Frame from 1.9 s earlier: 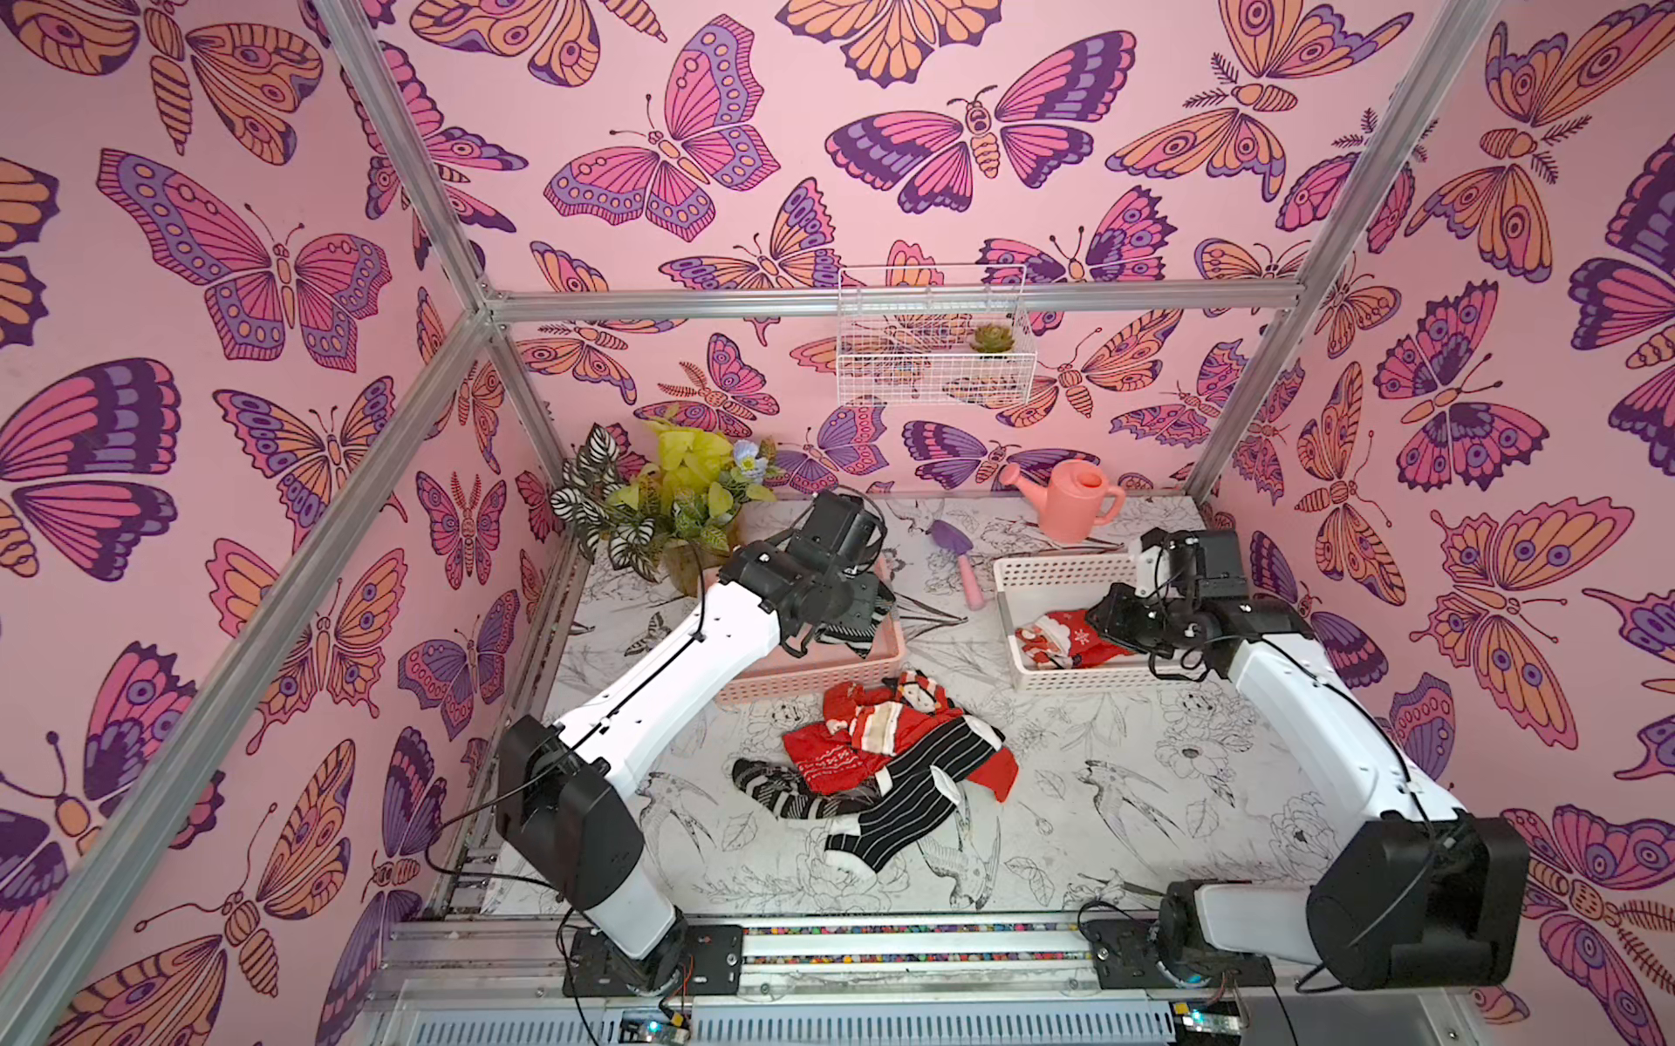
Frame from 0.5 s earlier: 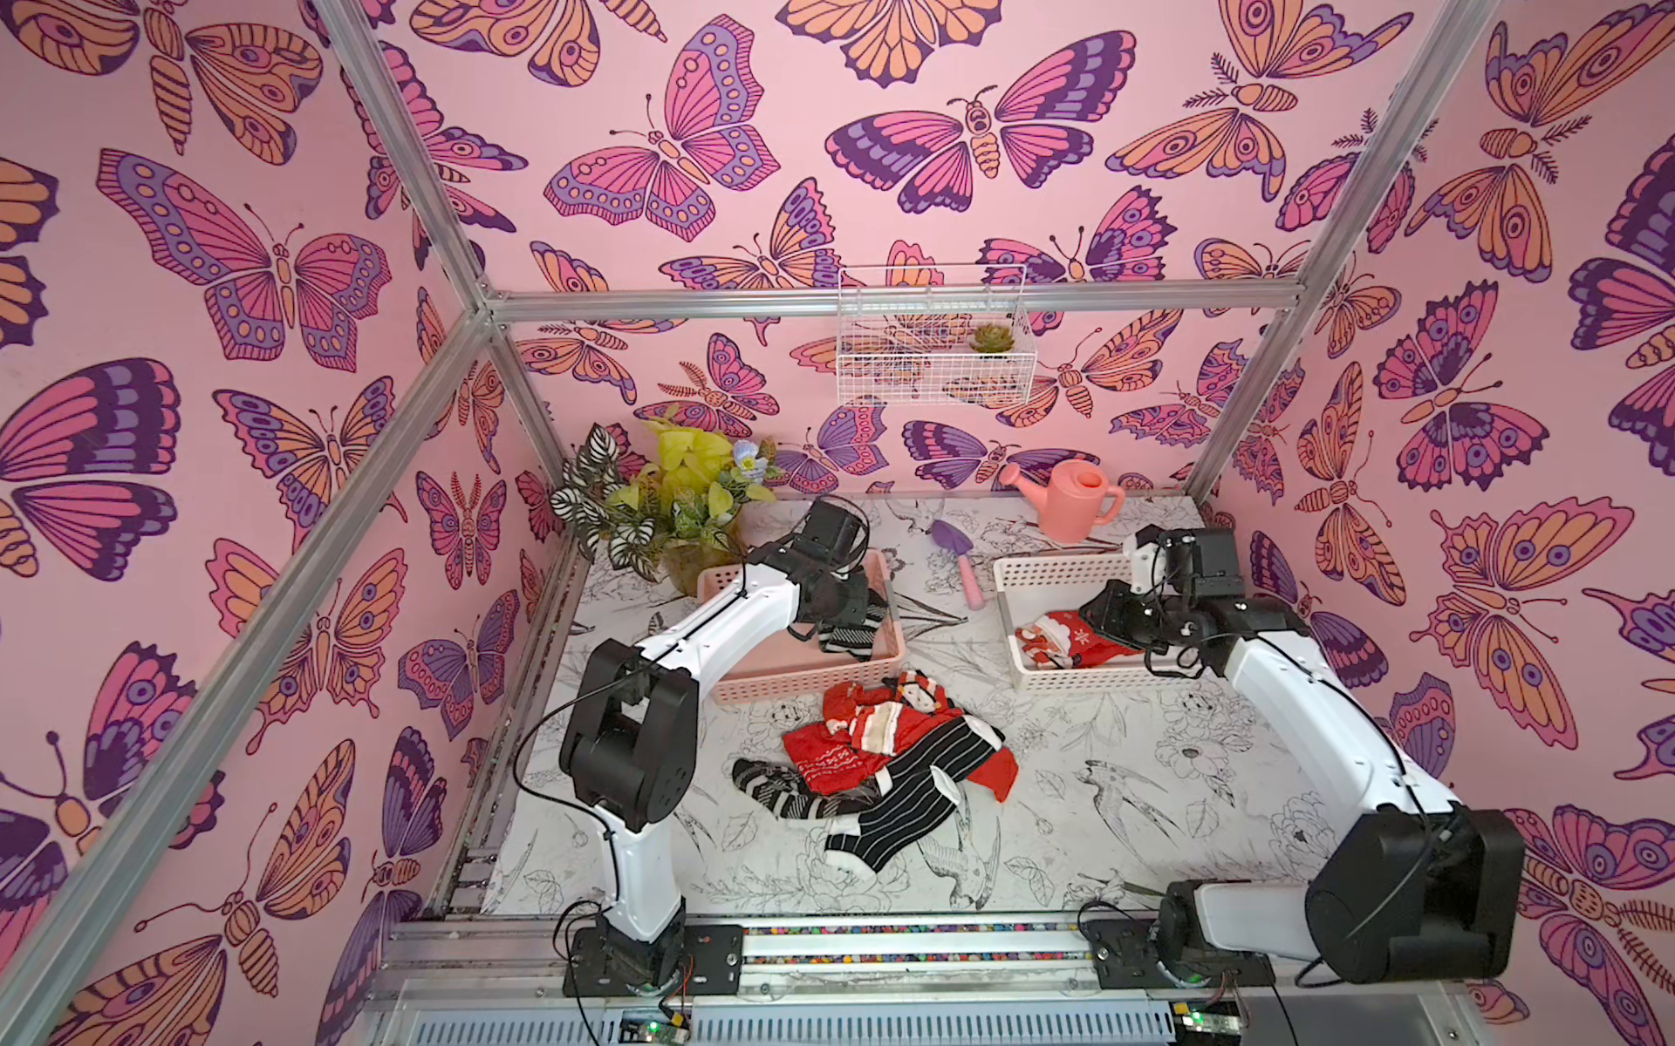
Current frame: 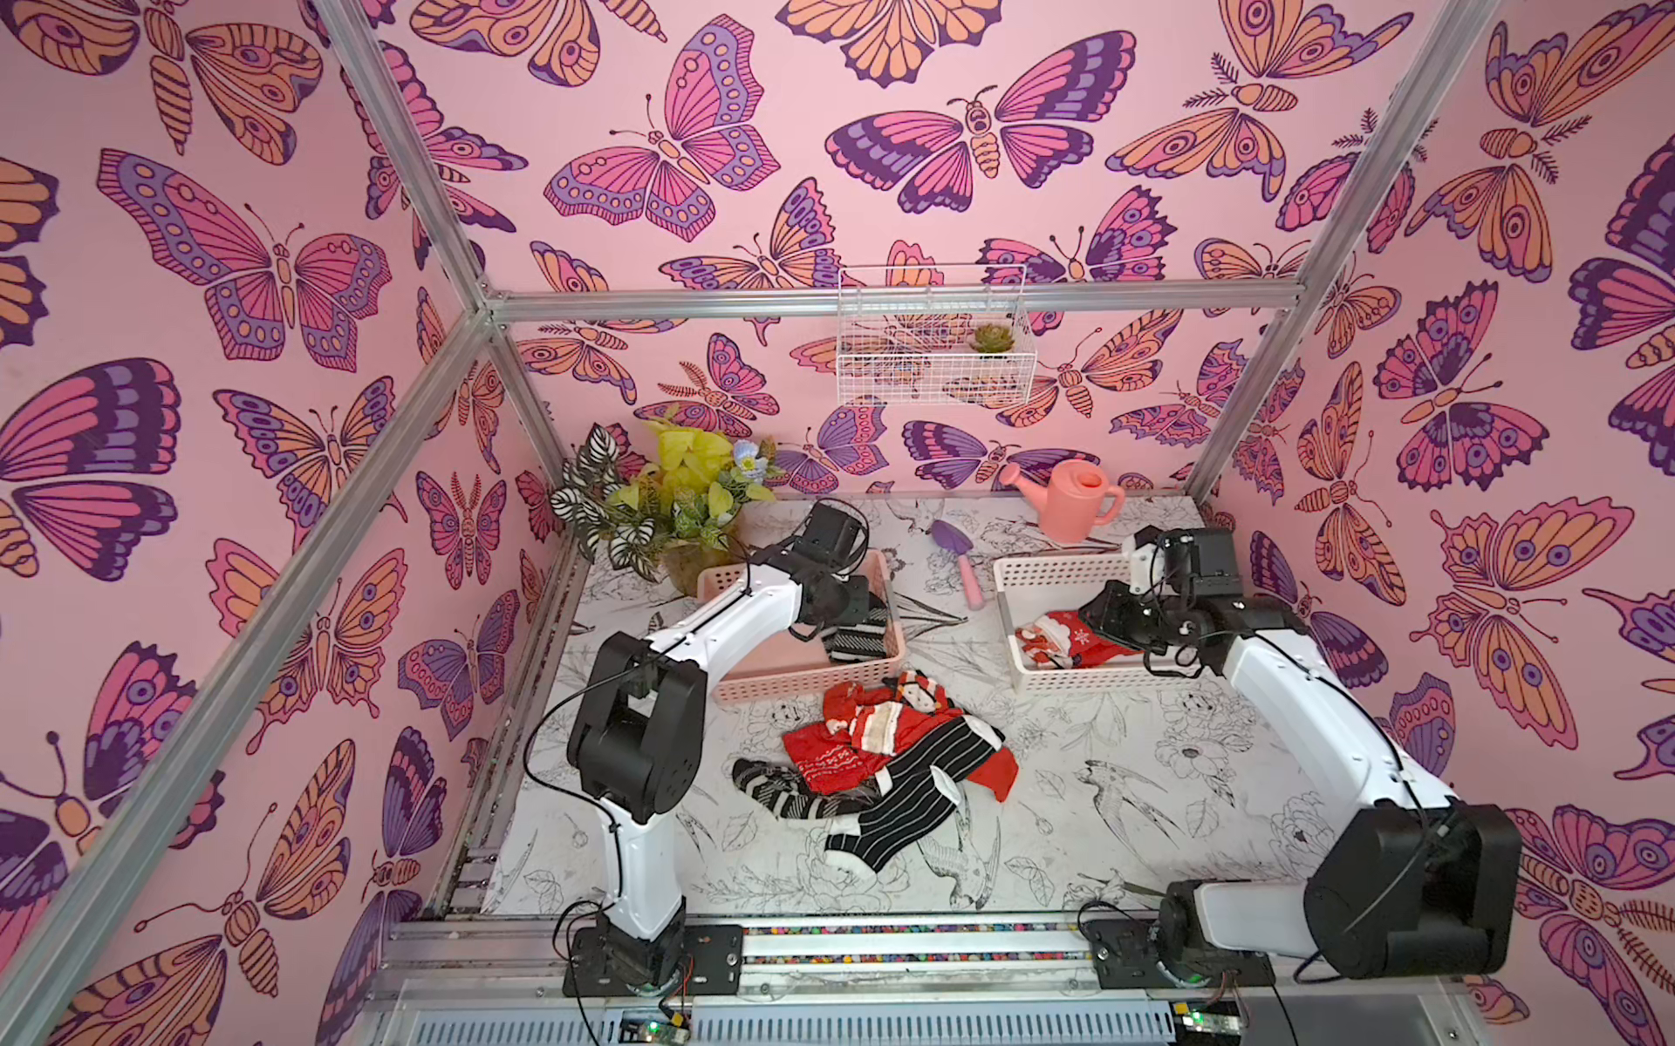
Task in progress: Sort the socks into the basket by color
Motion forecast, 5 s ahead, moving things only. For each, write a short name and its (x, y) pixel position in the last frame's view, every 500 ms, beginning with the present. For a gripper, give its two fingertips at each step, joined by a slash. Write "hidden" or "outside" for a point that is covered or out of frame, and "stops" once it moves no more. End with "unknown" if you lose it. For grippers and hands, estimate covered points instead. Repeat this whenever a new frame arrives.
robot's left gripper: (845, 609)/(858, 609) (839, 610)/(857, 610) (818, 638)/(846, 637) (847, 693)/(892, 705) (875, 748)/(929, 779) (898, 766)/(942, 801) (903, 771)/(940, 801) (893, 780)/(924, 804) (895, 787)/(915, 802) (904, 793)/(906, 794) (910, 787)/(911, 788)
robot's right gripper: (1079, 613)/(1085, 616) (1078, 612)/(1085, 615) (1059, 624)/(1067, 627) (1056, 623)/(1064, 626) (1058, 625)/(1066, 628) (1059, 627)/(1067, 629) (1058, 627)/(1067, 629) (1048, 637)/(1056, 639) stops

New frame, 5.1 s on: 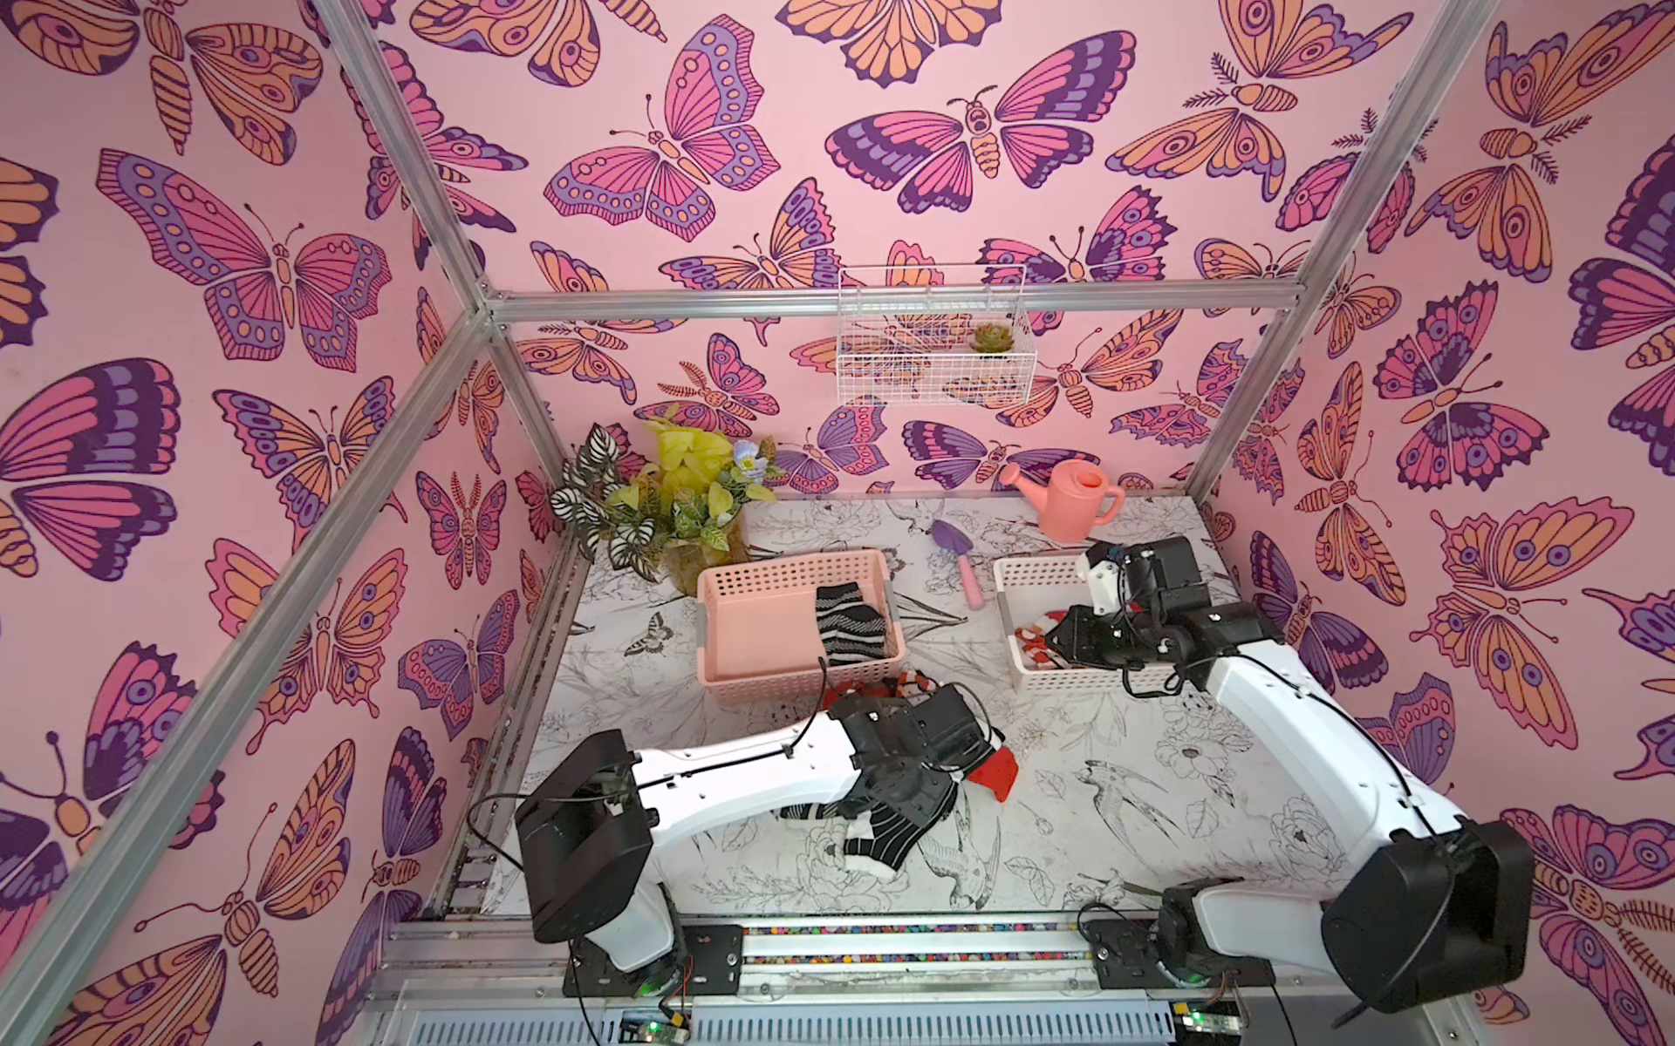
black pinstriped sock with white toe: (898, 818) (893, 789) (869, 730) (845, 655) (817, 616) (805, 609) (807, 616) stops
robot's left gripper: (912, 786)/(913, 787) (902, 749)/(904, 749) (881, 696)/(883, 697) (853, 622)/(854, 622) (819, 582)/(820, 582) (810, 575)/(812, 575) (816, 585)/(817, 585) (816, 593)/(817, 593) (812, 593)/(819, 593) (807, 598)/(822, 598) (793, 611)/(812, 610)
robot's right gripper: (1045, 641)/(1054, 642) (1039, 643)/(1048, 645) (1027, 651)/(1036, 652) (1010, 658)/(1020, 658) (994, 670)/(1004, 669) stops

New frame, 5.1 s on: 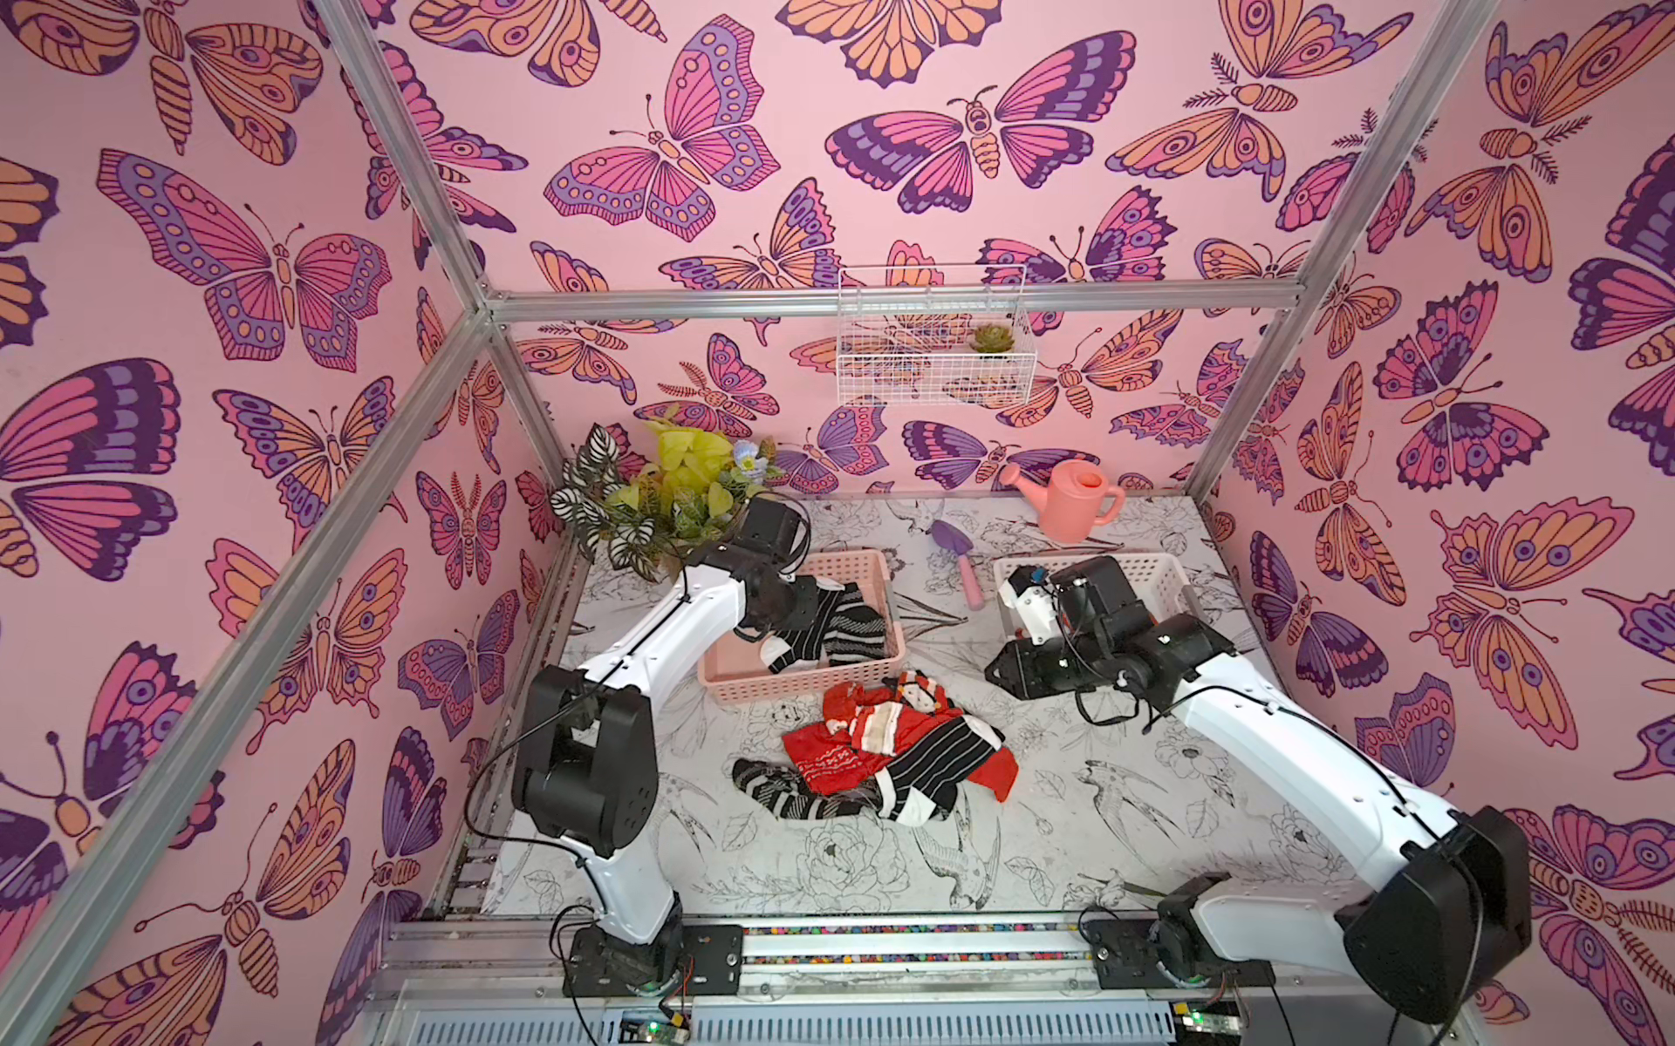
black pinstriped sock with white toe: (937, 764) (937, 764) (937, 764) (937, 764) (937, 764) (937, 763) (934, 759) (918, 738) (882, 694) (845, 643) (811, 617)
robot's left gripper: (792, 616)/(812, 615) (818, 642)/(843, 644) (859, 680)/(888, 688) (863, 687)/(893, 697) (863, 689)/(892, 699) (863, 690)/(892, 699) (859, 687)/(889, 696) (834, 677)/(863, 684) (795, 662)/(825, 665) (786, 665)/(815, 668) (781, 668)/(811, 671)
robot's right gripper: (986, 675)/(996, 673) (989, 680)/(999, 678) (997, 690)/(1008, 689) (995, 736)/(1010, 736) (985, 744)/(1002, 744) (974, 743)/(998, 743) (981, 743)/(982, 743) (964, 714)/(964, 714) (904, 666)/(904, 666) (856, 617)/(856, 617) (813, 587)/(813, 587)

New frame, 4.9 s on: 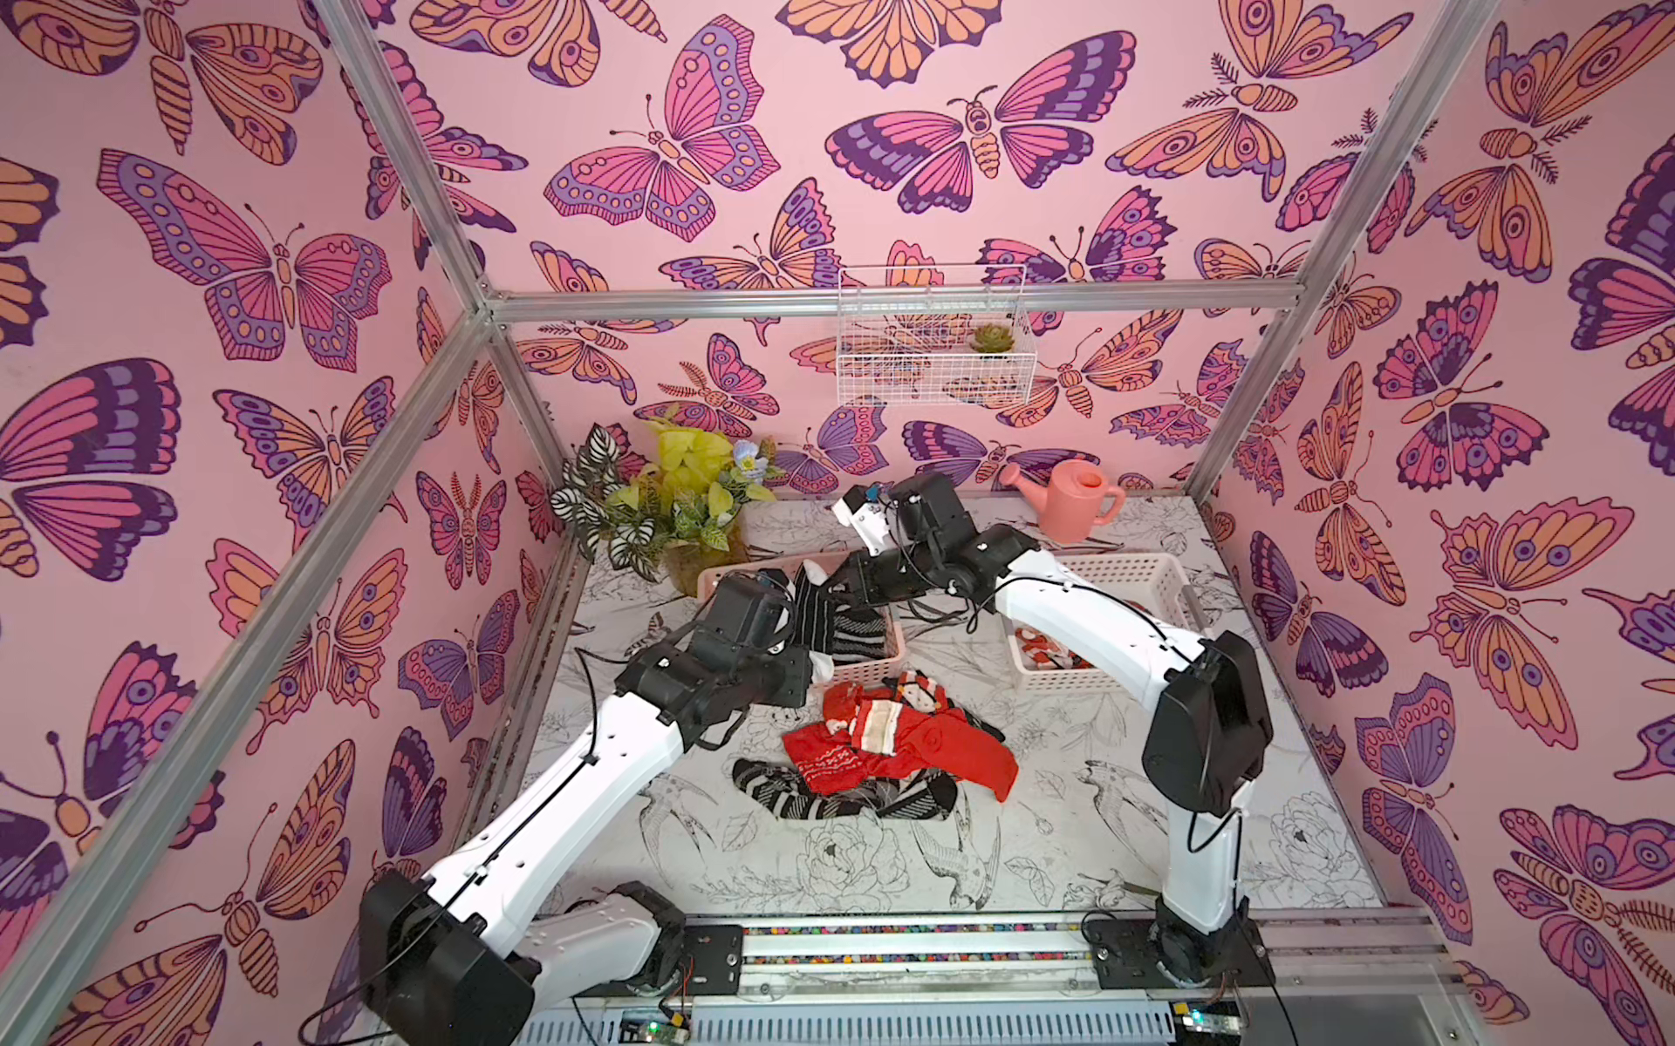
robot's left gripper: (782, 666)/(812, 669) (781, 668)/(810, 670) (780, 667)/(809, 669) (781, 668)/(811, 670) (781, 667)/(811, 669) (782, 669)/(811, 671) (790, 670)/(821, 672) (796, 676)/(853, 678) (840, 692)/(901, 704) (861, 716)/(910, 731) (881, 721)/(927, 737)
robot's right gripper: (819, 592)/(819, 592) (790, 571)/(790, 571) (798, 591)/(798, 591) (827, 608)/(827, 608) (829, 593)/(831, 593) (833, 589)/(840, 589) (855, 601)/(862, 601) (906, 624)/(914, 622) (989, 650)/(1000, 648) (1040, 669)/(1053, 669) (1054, 681)/(1066, 681)

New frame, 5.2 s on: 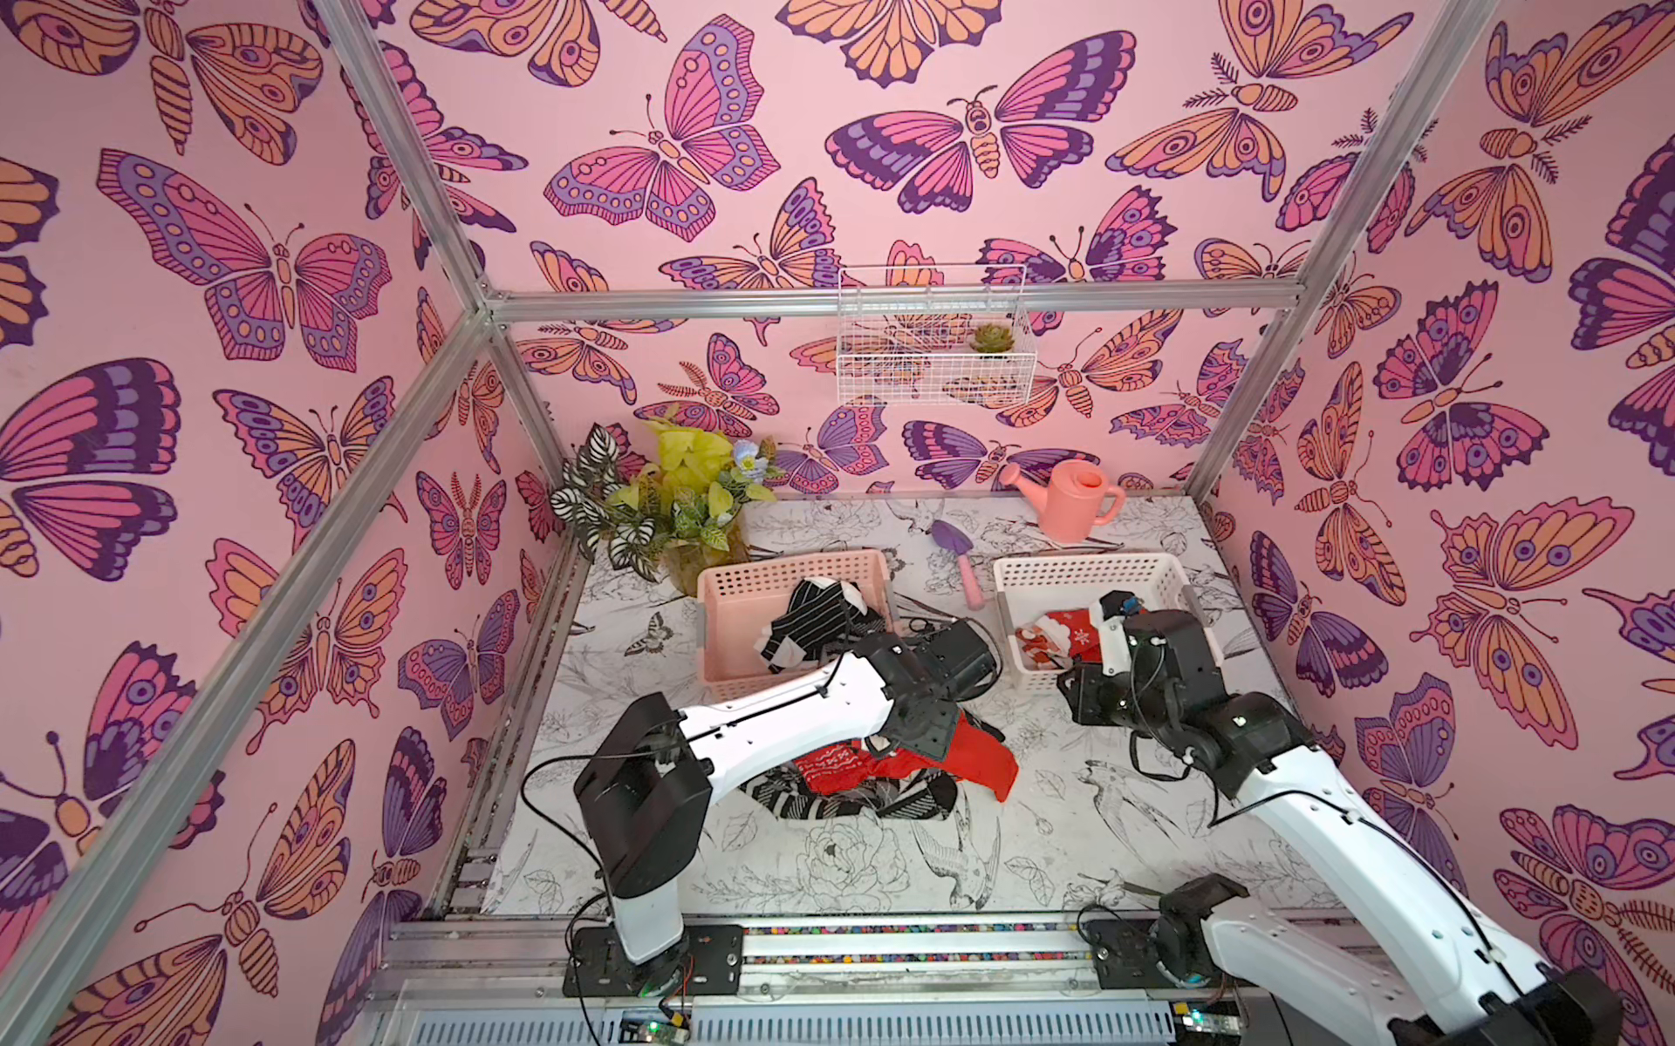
red sock with white cuff: (942, 745) (942, 745) (942, 745) (943, 746) (947, 748) (947, 745) (953, 721) (979, 664) (1049, 621) (1081, 617) (1077, 614)
robot's left gripper: (889, 720)/(935, 737) (890, 718)/(935, 735) (904, 723)/(947, 743) (906, 729)/(941, 745) (919, 734)/(932, 740) (925, 736)/(926, 736) (938, 706)/(939, 706) (984, 646)/(985, 646) (1062, 592)/(1063, 593) (1091, 602)/(1092, 603) (1062, 584)/(1063, 585)
robot's right gripper: (1058, 681)/(1071, 681) (1042, 698)/(1054, 698) (1046, 700)/(1058, 700) (1055, 697)/(1068, 698) (1056, 697)/(1069, 697) (1056, 696)/(1069, 697) (1059, 696)/(1072, 697) (1083, 707)/(1097, 708) (1106, 709)/(1122, 712) stops

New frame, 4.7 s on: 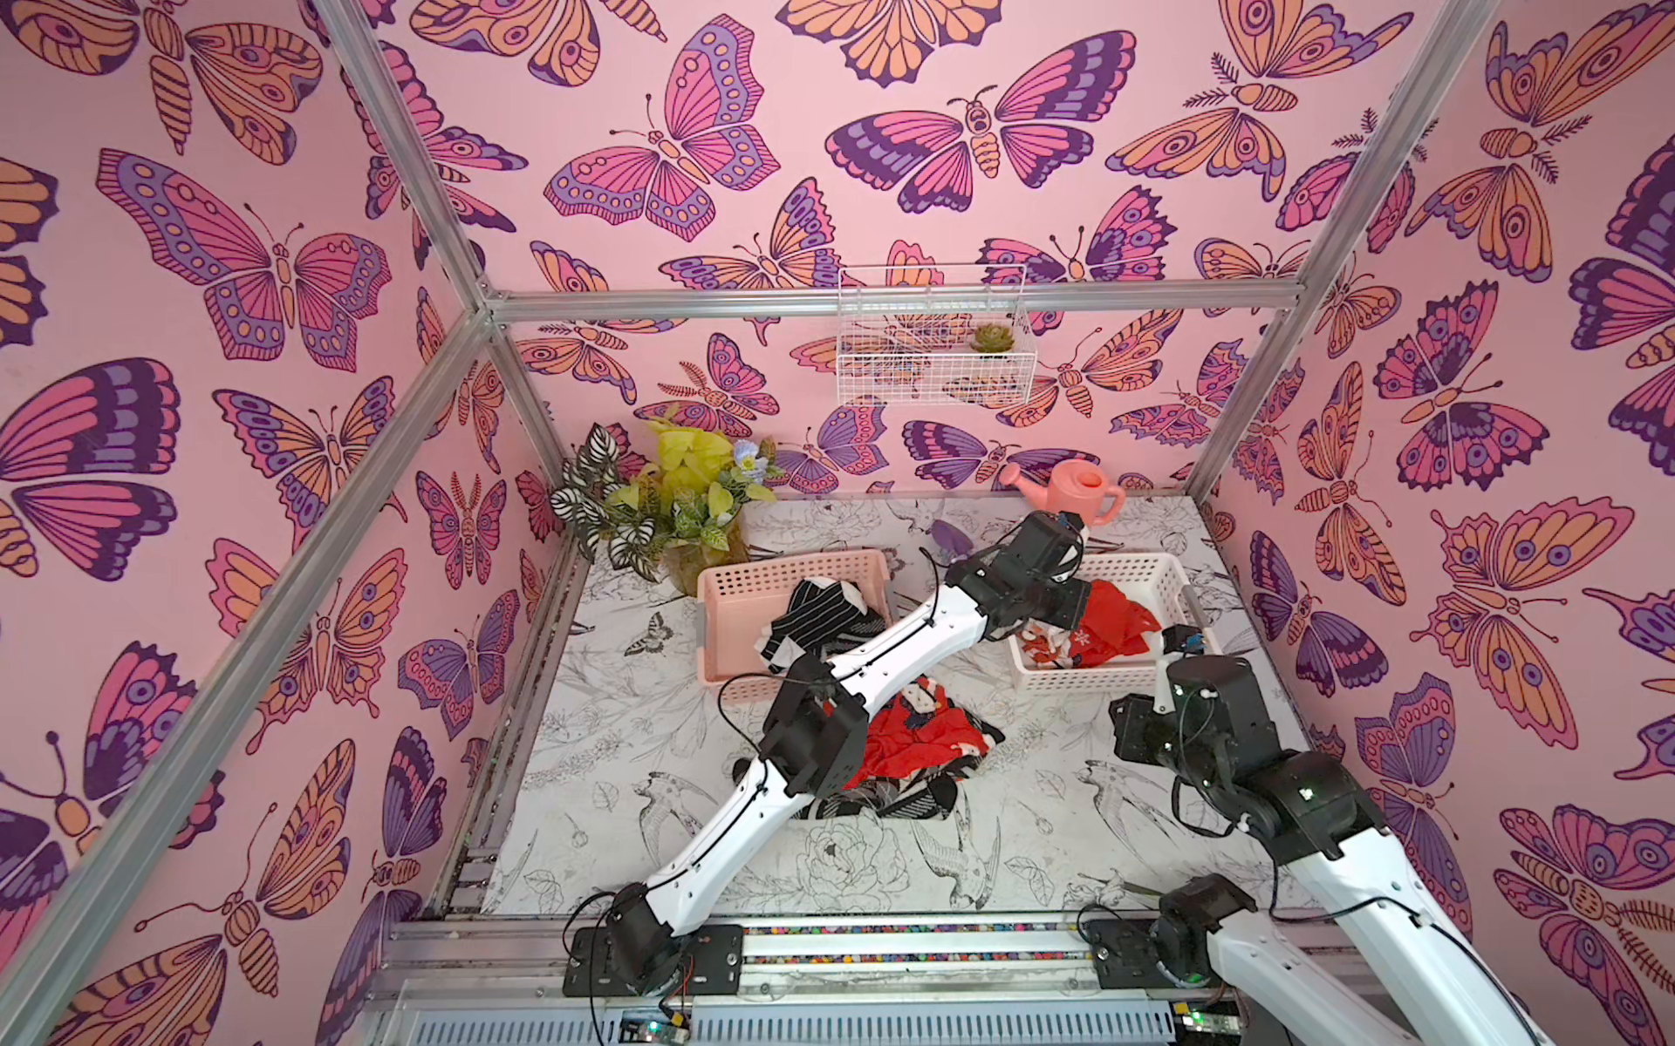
red sock with white cuff: (1086, 620) (1070, 610) (1058, 607) (1053, 617) stops
robot's left gripper: (1085, 602)/(1086, 603) (1051, 580)/(1052, 581) (1031, 591)/(1036, 592) (1020, 584)/(1042, 592) (1022, 557)/(1048, 565) (932, 570)/(959, 577) (823, 586)/(851, 590) (771, 597)/(800, 599) (755, 621)/(784, 623) stops
robot's right gripper: (1110, 708)/(1126, 710) (1097, 702)/(1112, 705) (1089, 697)/(1104, 700) (1084, 697)/(1098, 699) (1081, 697)/(1096, 699) (1059, 706)/(1074, 707) (995, 696)/(1008, 694) (947, 692)/(961, 690) (913, 705)/(931, 702) (892, 713)/(915, 710) (885, 714)/(908, 712)

